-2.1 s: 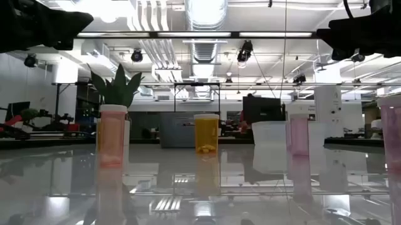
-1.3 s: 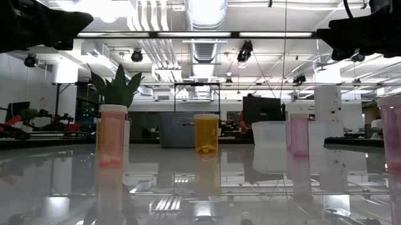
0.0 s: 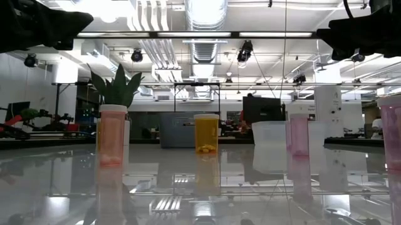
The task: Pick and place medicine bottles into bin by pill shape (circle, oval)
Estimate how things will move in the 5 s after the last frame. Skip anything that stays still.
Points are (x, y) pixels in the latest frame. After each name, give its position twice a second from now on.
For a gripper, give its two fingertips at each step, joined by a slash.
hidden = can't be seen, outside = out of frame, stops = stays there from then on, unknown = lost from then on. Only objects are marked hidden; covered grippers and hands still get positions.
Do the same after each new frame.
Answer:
robot's left gripper: (92, 23)/(90, 22) (92, 23)/(90, 22) (92, 23)/(90, 22) (92, 23)/(90, 22) (92, 23)/(90, 22) outside outside outside outside outside outside
robot's right gripper: (325, 42)/(313, 47) (325, 42)/(313, 47) (325, 42)/(313, 47) (325, 42)/(313, 47) (324, 34)/(312, 48) (323, 25)/(312, 39) (313, 31)/(307, 43) (298, 14)/(297, 23) (271, 3)/(272, 13) (251, 25)/(254, 32) (233, 31)/(236, 37)

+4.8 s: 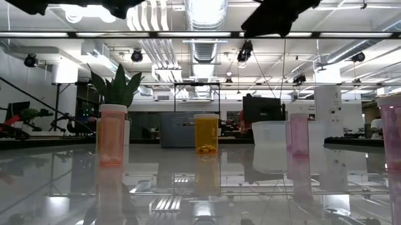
amber pill bottle with white cap: (206, 134) (206, 134) (206, 134) (206, 134) (206, 134) (206, 134) (206, 134) (206, 133) (212, 105) (231, 78) (249, 85)
robot's left gripper: outside (161, 21)/(161, 20) (157, 13)/(157, 13) stops
robot's right gripper: (240, 27)/(242, 34) (221, 44)/(223, 49) (214, 76)/(214, 80) (206, 101)/(210, 103) (200, 96)/(205, 98) (202, 104)/(208, 105) (201, 125)/(207, 122) (201, 124)/(205, 123) (211, 88)/(214, 91) (227, 66)/(233, 70) (246, 81)/(255, 82)

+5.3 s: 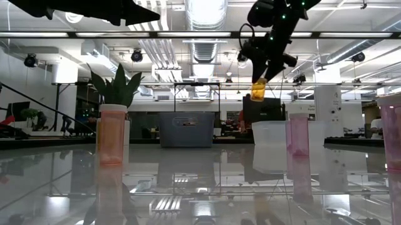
amber pill bottle with white cap: (258, 89) (271, 108) (273, 117) (274, 126) (275, 134) stops
robot's left gripper: (157, 15)/(158, 15) (157, 15)/(158, 15) (157, 15)/(158, 15) (157, 15)/(158, 15) (157, 15)/(158, 15) (157, 15)/(158, 15) (157, 15)/(158, 15) outside outside outside outside
robot's right gripper: (254, 83)/(263, 84) (264, 103)/(274, 103) (266, 117)/(275, 117) (266, 121)/(277, 120) (265, 119)/(278, 118) (260, 81)/(270, 85) (259, 58)/(262, 66) (270, 43)/(264, 51) (282, 13)/(272, 20) (286, 12)/(276, 20) (287, 19)/(277, 28)

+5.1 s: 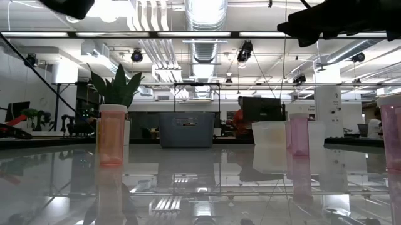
salmon pill bottle with white cap: (112, 135) (112, 135) (112, 135) (112, 135) (112, 135) (112, 135) (112, 135) (123, 122) (161, 86) (197, 68) (198, 87)
robot's left gripper: outside (119, 41)/(119, 40) (118, 73)/(118, 73) (106, 76)/(101, 69) (118, 89)/(110, 82) (120, 111)/(114, 108) (117, 116)/(112, 114) (117, 115)/(115, 114) (163, 68)/(165, 62) (200, 57)/(203, 53) (194, 79)/(196, 78)

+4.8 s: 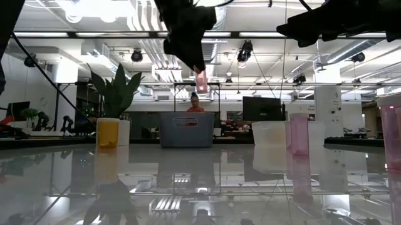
salmon pill bottle with white cap: (200, 79) (195, 98) (194, 109) (193, 119) hidden hidden hidden hidden hidden hidden hidden
robot's left gripper: (197, 73)/(199, 71) (193, 91)/(195, 91) (193, 115)/(195, 115) (194, 119)/(196, 119) (187, 122)/(189, 123) (183, 123)/(186, 124) (183, 123)/(187, 124) (180, 117)/(185, 118) (187, 72)/(191, 70) (196, 25)/(195, 18) (190, 9)/(184, 3)
robot's right gripper: (286, 22)/(276, 30) (287, 25)/(276, 32) (287, 26)/(276, 33) (286, 29)/(276, 35) (286, 31)/(276, 37) (286, 31)/(276, 38) (287, 34)/(277, 40) (287, 34)/(277, 40) (286, 33)/(277, 40) (285, 40)/(277, 51) (281, 29)/(277, 47)

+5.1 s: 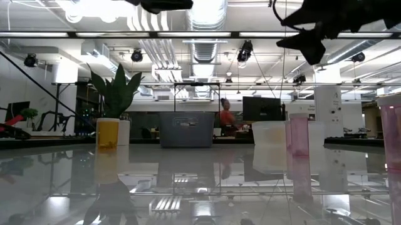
robot's left gripper: (189, 4)/outside (161, 17)/(157, 14) (154, 13)/(150, 9) stops
robot's right gripper: (280, 24)/(276, 43) (273, 14)/(274, 32) (294, 25)/(304, 43) (375, 13)/(384, 33) outside outside outside outside outside outside outside

